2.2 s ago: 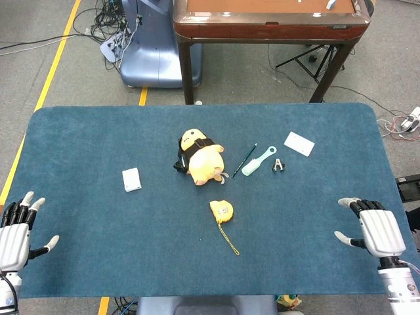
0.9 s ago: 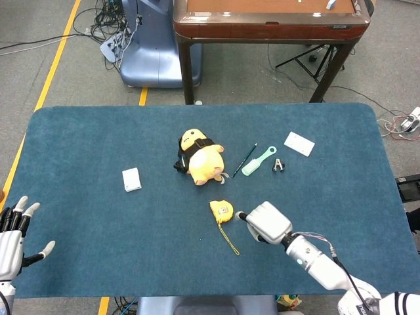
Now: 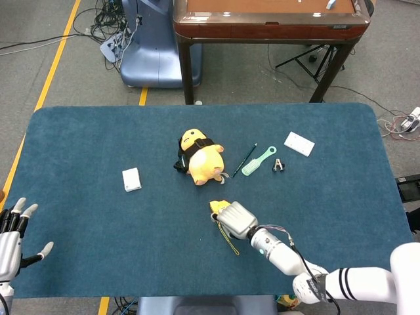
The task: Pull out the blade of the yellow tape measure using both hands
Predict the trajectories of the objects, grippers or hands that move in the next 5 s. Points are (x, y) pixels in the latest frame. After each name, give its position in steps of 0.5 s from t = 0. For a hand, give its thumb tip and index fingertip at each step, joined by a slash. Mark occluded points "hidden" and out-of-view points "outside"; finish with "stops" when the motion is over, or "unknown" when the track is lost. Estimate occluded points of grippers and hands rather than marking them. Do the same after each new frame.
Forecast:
yellow tape measure: (222, 211) (229, 203) (234, 201) (234, 201) (234, 201) (234, 202) (234, 203) (234, 204) (231, 202) (208, 191) (183, 190)
left robot hand: (52, 243)/(36, 205) (55, 243)/(40, 205) (57, 243)/(42, 205) (57, 243)/(41, 205) (55, 243)/(39, 205) (56, 242)/(40, 205) (57, 242)/(42, 205) (55, 242)/(40, 205) (63, 236)/(49, 199) (99, 213)/(88, 173) (133, 199)/(120, 158)
right robot hand: (221, 224)/(213, 219) (236, 223)/(227, 214) (252, 219)/(244, 204) (252, 220)/(240, 192) (245, 215)/(231, 184) (243, 219)/(228, 188) (243, 217)/(229, 187) (236, 214)/(225, 187) (233, 213)/(226, 190) (210, 203)/(205, 177) (185, 202)/(179, 175)

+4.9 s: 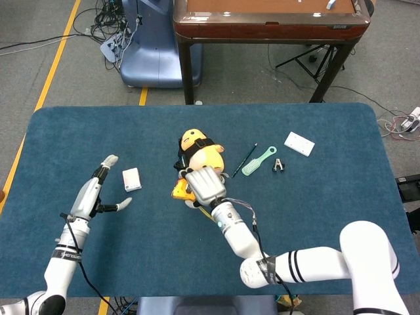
yellow tape measure: (184, 190) (171, 190) (167, 190) (164, 189) (164, 190) (166, 191) stops
left robot hand: (131, 199)/(117, 158) (150, 198)/(138, 159) (157, 197)/(143, 159) (159, 197)/(145, 160) (158, 196)/(144, 159) (157, 196)/(143, 159) (154, 196)/(139, 159) (150, 192)/(133, 157) (142, 188)/(126, 157) (135, 186)/(129, 167) (129, 182)/(129, 175)
right robot hand: (186, 201)/(180, 175) (173, 202)/(169, 175) (168, 202)/(165, 175) (165, 200)/(163, 174) (165, 202)/(163, 175) (166, 202)/(164, 176) (167, 203)/(165, 177) stops

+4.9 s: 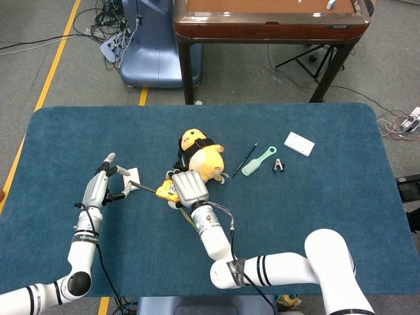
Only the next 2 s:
yellow tape measure: (168, 191) (169, 190) (171, 189) (183, 192) (210, 200)
left robot hand: (130, 182)/(129, 175) (127, 181)/(129, 178) (124, 180)/(126, 178) (106, 179)/(109, 177) (88, 179)/(90, 177)
right robot hand: (169, 201)/(167, 175) (170, 201)/(168, 175) (172, 200)/(170, 174) (184, 203)/(182, 177) (211, 211)/(207, 185)

